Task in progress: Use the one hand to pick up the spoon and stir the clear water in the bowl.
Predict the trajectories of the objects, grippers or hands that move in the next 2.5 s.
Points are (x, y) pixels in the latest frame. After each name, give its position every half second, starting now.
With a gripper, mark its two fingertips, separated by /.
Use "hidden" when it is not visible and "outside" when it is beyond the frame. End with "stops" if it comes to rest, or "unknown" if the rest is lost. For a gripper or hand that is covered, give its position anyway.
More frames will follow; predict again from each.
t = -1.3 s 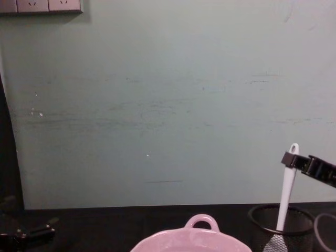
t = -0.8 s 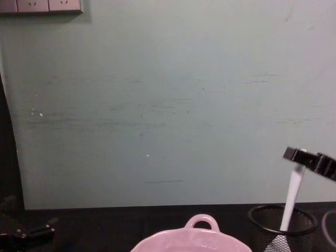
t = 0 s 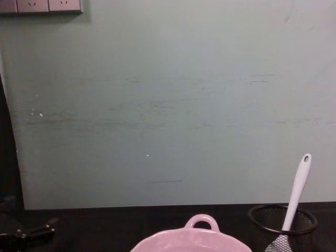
robot's right gripper: outside (334, 181)/outside (306, 208)/outside stops

